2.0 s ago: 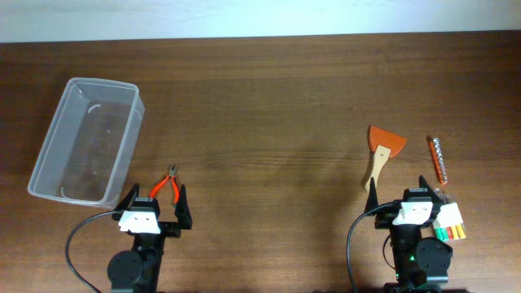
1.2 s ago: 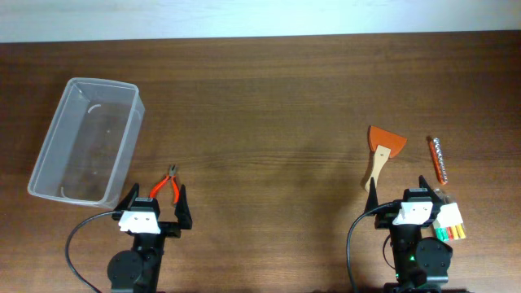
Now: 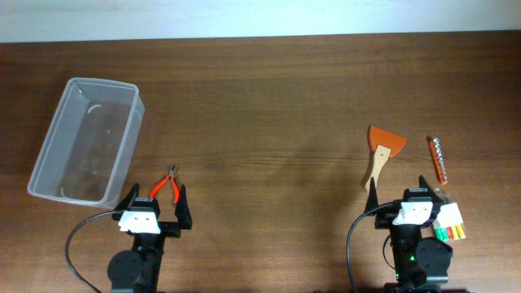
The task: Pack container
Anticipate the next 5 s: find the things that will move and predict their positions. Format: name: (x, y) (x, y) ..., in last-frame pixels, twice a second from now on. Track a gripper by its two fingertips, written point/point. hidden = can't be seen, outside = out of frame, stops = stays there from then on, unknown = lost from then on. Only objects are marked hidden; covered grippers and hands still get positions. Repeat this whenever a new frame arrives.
robot's left gripper: (139, 185)/(182, 186) (139, 186)/(181, 186) (118, 184)/(164, 173) (100, 172)/(146, 153) (45, 208)/(70, 166) (64, 220)/(79, 181) (76, 223)/(89, 193) (76, 223)/(90, 195) (67, 209)/(78, 186) (67, 210)/(78, 187) (66, 214)/(77, 191)
robot's right gripper: (373, 179)/(418, 177) (368, 178)/(407, 179) (366, 177)/(405, 179) (377, 167)/(423, 169) (374, 160)/(419, 162) (374, 163)/(419, 164) stops

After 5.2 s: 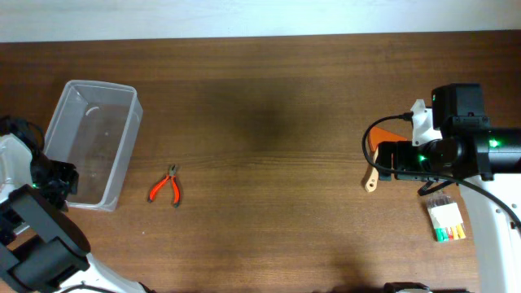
clear plastic container: (90, 145) (90, 142) (94, 138) (114, 129) (178, 123) (241, 134) (260, 148) (263, 160) (260, 156) (257, 151) (257, 151)
robot's left gripper: (67, 211)/(75, 195) (70, 206)/(72, 202) (71, 203)/(73, 201) (77, 179)/(79, 177) (124, 146)/(126, 145) (189, 146)/(191, 146) (196, 159)/(197, 158) (198, 178)/(200, 178) (201, 166)/(202, 165) (179, 160)/(196, 159) (174, 159)/(196, 158)
robot's right gripper: (377, 165)/(423, 166) (377, 165)/(423, 166) (378, 165)/(423, 166) (378, 165)/(424, 166) (386, 161)/(435, 162) stops

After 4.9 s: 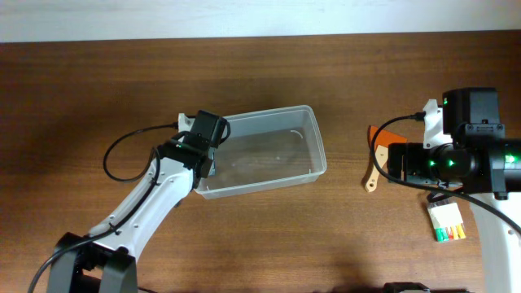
robot's left gripper: (175, 160)/(196, 159) (128, 130)/(174, 124) (78, 177)/(122, 154) (104, 203)/(144, 182) (104, 202)/(144, 181) (104, 200)/(144, 179) (104, 200)/(144, 179) (104, 200)/(144, 179) (104, 199)/(144, 179) (126, 184)/(170, 177) (136, 194)/(175, 199)
robot's right gripper: (389, 164)/(438, 165) (384, 148)/(432, 149) (410, 190)/(464, 203) (368, 149)/(369, 149) (325, 153)/(325, 153) (322, 158)/(322, 158) (315, 165)/(315, 165) (318, 182)/(318, 182) (314, 154)/(318, 152) (343, 116)/(392, 107) (362, 141)/(415, 137)

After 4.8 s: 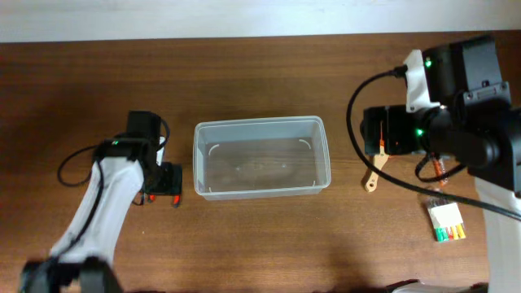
red-handled pliers: (166, 186) (166, 186) (169, 186) (165, 174) (160, 163) (191, 147) (237, 142) (247, 159) (244, 168) stops
robot's left gripper: (131, 187)/(172, 188) (133, 189)/(170, 196) (142, 186)/(175, 194) (159, 190)/(163, 191) (157, 187)/(159, 187) (145, 120)/(148, 121) (236, 139)/(238, 140) (237, 157)/(239, 158) (227, 156)/(242, 167) (192, 106)/(223, 126) (68, 112)/(118, 105)
robot's right gripper: (362, 129)/(416, 125) (363, 151)/(414, 146) (364, 150)/(416, 145) (365, 150)/(417, 145) (366, 150)/(418, 145) (368, 148)/(420, 143) (382, 140)/(436, 139) (382, 140)/(436, 139) (382, 140)/(436, 139) (377, 111)/(430, 110) (465, 173)/outside

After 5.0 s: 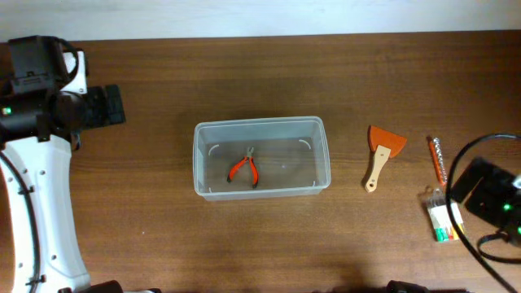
orange scraper with wooden handle: (383, 155) (383, 155) (383, 155) (383, 155) (383, 155) (383, 155) (385, 155) (391, 141) (398, 102) (305, 112) (267, 149)
robot's right gripper: (465, 173)/outside (402, 165)/(444, 183) (370, 157)/(402, 178) (365, 162)/(397, 183) (359, 167)/(392, 183) (365, 173)/(387, 183) (371, 176)/(381, 180) (374, 177)/(376, 177) (388, 135)/(390, 135) (322, 136)/(323, 134) (289, 161)/(289, 159)

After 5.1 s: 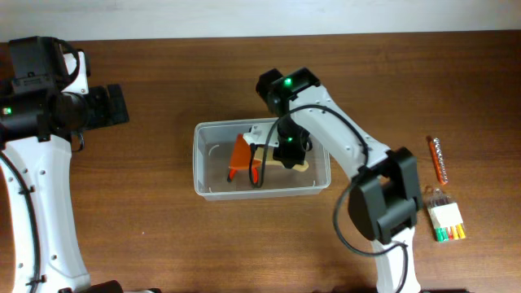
orange scraper with wooden handle: (263, 157) (262, 174) stops
orange strip of metal bits: (438, 160) (438, 160) (438, 160) (438, 160) (438, 160) (437, 161) (434, 163) (430, 164) (425, 167) (416, 106) (293, 115)
robot's right gripper: (288, 165)/(289, 163) (282, 180)/(286, 162) (338, 128)/(372, 99) (447, 127)/(496, 121) (420, 161)/(457, 150) (409, 168)/(442, 161) (416, 164)/(438, 160) (424, 162)/(430, 161) (422, 163)/(423, 162) (405, 98)/(407, 97) (290, 124)/(290, 123)

